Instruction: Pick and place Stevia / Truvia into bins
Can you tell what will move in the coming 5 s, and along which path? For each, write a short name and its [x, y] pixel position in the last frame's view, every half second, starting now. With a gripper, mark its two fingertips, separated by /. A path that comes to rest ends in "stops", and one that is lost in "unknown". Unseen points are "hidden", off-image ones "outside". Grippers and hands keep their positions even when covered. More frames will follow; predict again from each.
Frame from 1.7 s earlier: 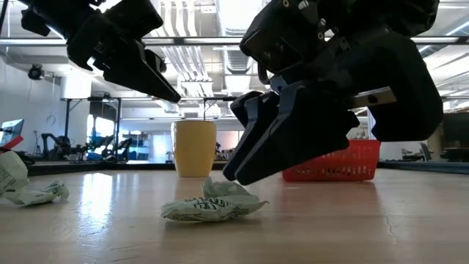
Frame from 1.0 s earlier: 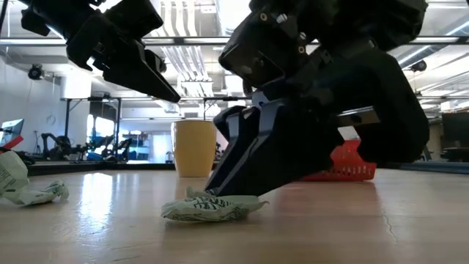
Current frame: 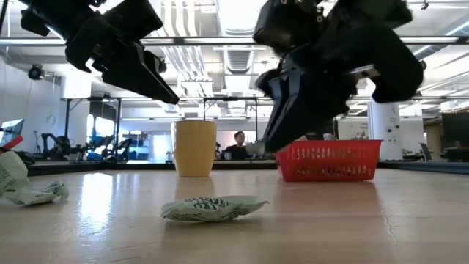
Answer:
small crumpled sweetener packet: [40, 194] [40, 194] [40, 194] [40, 194] [40, 194] [40, 194] [38, 193] [95, 140] [229, 81] [265, 95] hidden
robot's left gripper: [177, 101]/[172, 100] [175, 103]/[170, 103] [175, 103]/[170, 103] [159, 114]/[149, 111] [101, 133]/[77, 125] [81, 186]/[50, 185] [61, 194]/[39, 194] [115, 139]/[111, 138] [233, 80]/[232, 80] [267, 99]/[267, 99] [292, 125]/[293, 126]
robot's right gripper: [268, 151]/[267, 151] [309, 121]/[309, 121] [325, 125]/[325, 124] [319, 119]/[319, 114] [331, 111]/[326, 107] [329, 109]/[325, 106] [328, 109]/[325, 106] [327, 108]/[324, 105] [340, 107]/[333, 107] [355, 104]/[348, 107] [359, 104]/[351, 106]

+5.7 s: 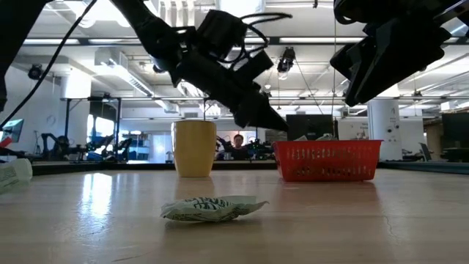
pale green stevia packet: [213, 208] [213, 208] [213, 208] [213, 208] [211, 208] [205, 209] [205, 195] [219, 145] [274, 109] [326, 110] [325, 120]
robot's left gripper: [286, 126]/[289, 129] [243, 104]/[241, 105] [171, 112]/[165, 111] [153, 105]/[147, 102] [151, 100]/[143, 97] stops
robot's right gripper: [358, 103]/[350, 105] [325, 86]/[318, 89] [283, 71]/[268, 80] [249, 133]/[221, 141] [241, 200]/[214, 195] [240, 210]/[219, 204] [234, 211]/[227, 208] [237, 165]/[237, 165] [287, 105]/[287, 105] [335, 113]/[335, 113] [335, 125]/[335, 125]

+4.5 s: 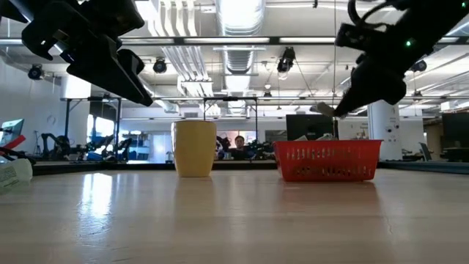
pale green stevia packet: [326, 110] [325, 120] [323, 123] [323, 140] [322, 154] stops
pale green stevia packet: [12, 175] [12, 175] [12, 175] [12, 175] [12, 175] [12, 175] [23, 170] [98, 138] [234, 99] [284, 112] [296, 118]
robot's left gripper: [149, 103]/[142, 100] [150, 103]/[142, 100] [150, 103]/[142, 100] [138, 110]/[129, 107] [61, 147]/[41, 142] [29, 166]/[0, 162] [7, 185]/outside [117, 130]/[117, 130] [240, 102]/[240, 102] [290, 110]/[290, 110] [298, 115]/[298, 115]
robot's right gripper: [335, 113]/[335, 113] [335, 125]/[335, 125] [335, 125]/[335, 124] [332, 116]/[334, 113] [342, 95]/[340, 97] [339, 92]/[337, 94] [337, 90]/[335, 92] [337, 90]/[335, 92] [337, 90]/[335, 92] [338, 92]/[336, 93] [341, 97]/[339, 97]

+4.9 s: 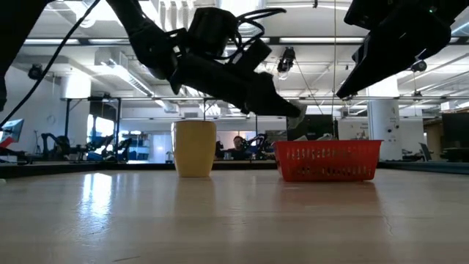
pale green stevia packet: [296, 115] [297, 131] [298, 148] [298, 154] stops
pale green stevia packet: [1, 182] [1, 182] [1, 182] [1, 182] [1, 182] [1, 182] hidden [63, 156] [206, 121] [274, 123] [286, 131]
robot's left gripper: [299, 114]/[299, 114] [295, 115]/[299, 116] [259, 96]/[259, 95] [138, 132]/[126, 127] [23, 164]/[3, 157] outside outside [74, 153]/[73, 153] [219, 121]/[219, 121] [287, 114]/[287, 114] [296, 126]/[297, 126]

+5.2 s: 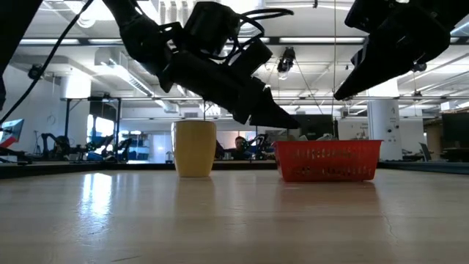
pale green stevia packet: hidden hidden hidden hidden hidden hidden hidden [235, 74] [260, 81] [301, 114] [314, 139]
robot's left gripper: [296, 125]/[298, 126] [247, 134]/[244, 136] [128, 160]/[107, 157] outside outside outside [3, 186]/[3, 186] [212, 91]/[212, 91] [273, 75]/[273, 74] [315, 107]/[315, 107] [313, 109]/[318, 106]
robot's right gripper: [337, 99]/[336, 99] [337, 99]/[336, 100] [338, 101]/[337, 102] [335, 99]/[333, 100] [330, 94]/[329, 95] [330, 93]/[329, 94] [330, 93]/[329, 94] [330, 94]/[329, 95] [331, 89]/[329, 90] [344, 80]/[341, 81] [347, 70]/[344, 72]

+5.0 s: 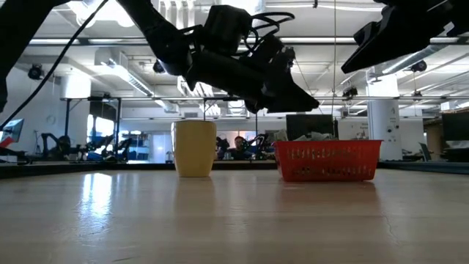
robot's left gripper: [313, 109]/[318, 106] [287, 79]/[291, 75] [220, 47]/[219, 38] [185, 54]/[181, 46] [155, 55]/[149, 45] [146, 62]/[138, 53] [135, 64]/[125, 54] [126, 61]/[114, 52] [125, 68]/[114, 61] [120, 71]/[108, 64] [121, 73]/[110, 66]
robot's right gripper: [347, 70]/[344, 72] [348, 59]/[345, 61] [356, 60]/[354, 63] [357, 78]/[354, 80] [358, 81]/[355, 83] [359, 71]/[357, 73] [369, 58]/[366, 61] [370, 63]/[366, 66] [373, 56]/[369, 60] [373, 62]/[369, 65] [372, 64]/[369, 68]

